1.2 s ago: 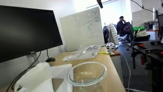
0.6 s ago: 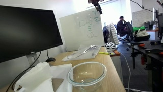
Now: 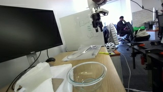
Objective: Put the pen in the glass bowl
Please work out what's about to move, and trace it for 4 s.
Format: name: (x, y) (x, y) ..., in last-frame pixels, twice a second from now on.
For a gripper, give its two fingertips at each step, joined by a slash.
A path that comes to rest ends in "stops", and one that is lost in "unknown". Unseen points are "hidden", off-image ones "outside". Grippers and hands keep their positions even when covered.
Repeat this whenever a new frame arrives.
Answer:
yellow pen: (105, 53) (105, 53) (105, 53) (105, 53) (105, 53) (105, 53) (101, 54) (96, 54) (93, 55)
black robot gripper: (97, 32)/(102, 31) (100, 41)/(104, 39) (103, 49)/(107, 47) (104, 52)/(107, 50) (104, 53)/(106, 51) (104, 54)/(105, 52) (99, 54)/(100, 53) (93, 55)/(95, 54) (89, 56)/(92, 54)

